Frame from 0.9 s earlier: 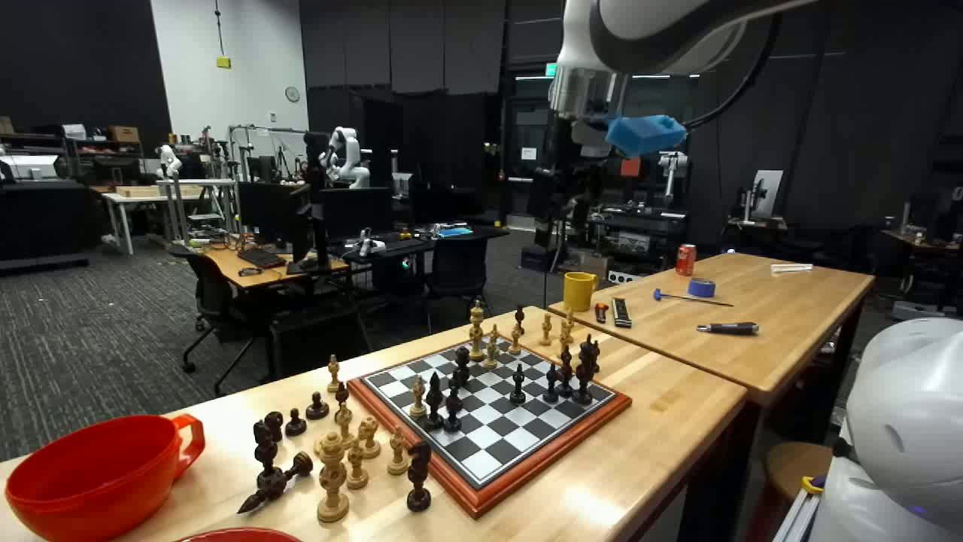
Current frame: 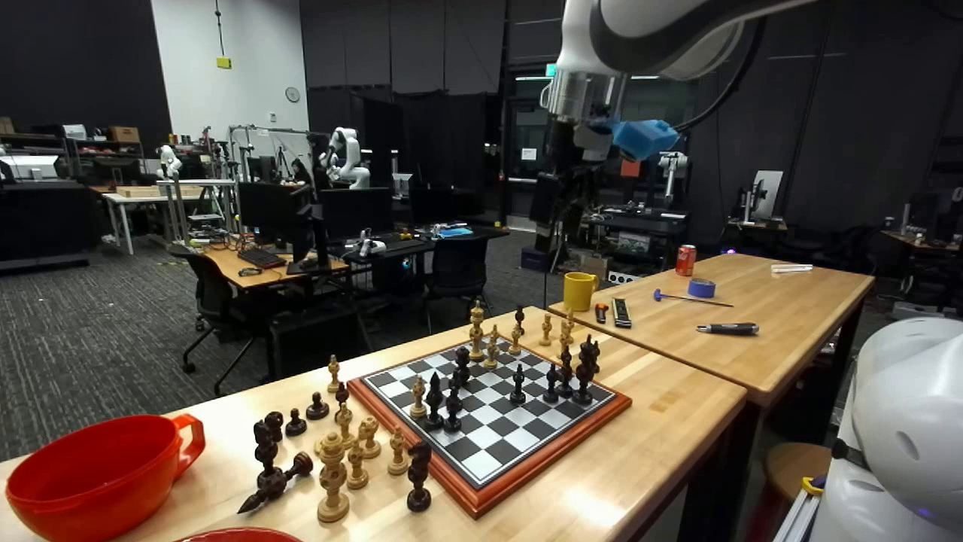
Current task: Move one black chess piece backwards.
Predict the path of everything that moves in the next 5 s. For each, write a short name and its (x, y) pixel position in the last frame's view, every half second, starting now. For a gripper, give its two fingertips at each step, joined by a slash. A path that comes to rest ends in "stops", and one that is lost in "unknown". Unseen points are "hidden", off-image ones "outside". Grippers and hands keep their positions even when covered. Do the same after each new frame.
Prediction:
gripper: (568, 237)/(543, 253) (559, 270)/(554, 286) (554, 303)/(555, 321) (551, 317)/(553, 336) (551, 332)/(552, 351) (552, 347)/(552, 366) (538, 336)/(538, 355) (506, 318)/(505, 338) (476, 320)/(469, 340) (469, 331)/(458, 350) (464, 332)/(452, 349)

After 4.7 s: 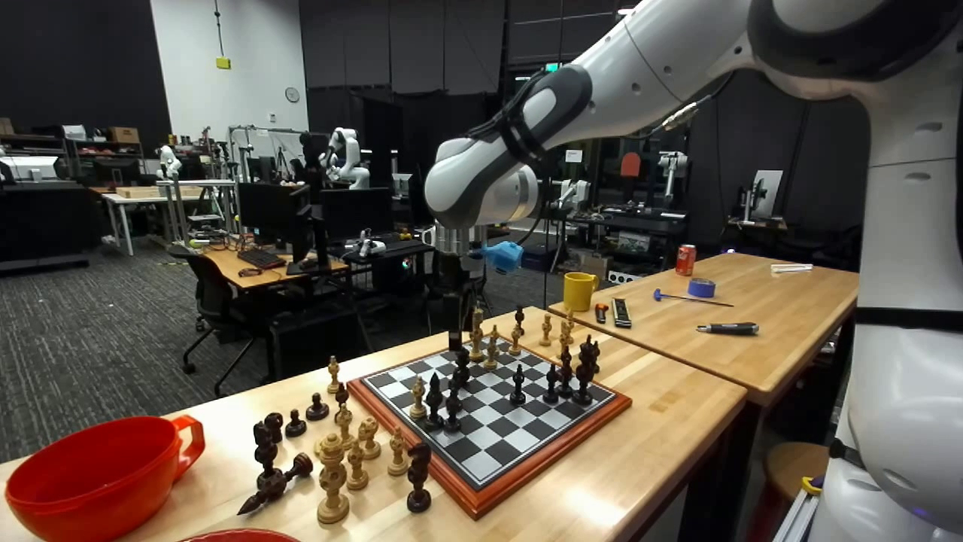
black chess piece: (462, 367) (462, 367) (462, 367) (462, 367) (462, 367) (458, 365) (454, 362) (446, 358) (438, 355) stops
gripper: (467, 332)/(457, 350) (463, 333)/(452, 351) (466, 339)/(454, 356) (466, 343)/(454, 360) (468, 350)/(459, 363) (465, 357)/(461, 363) (460, 358)/(455, 364) (449, 350)/(445, 356) (441, 349)/(437, 356) stops

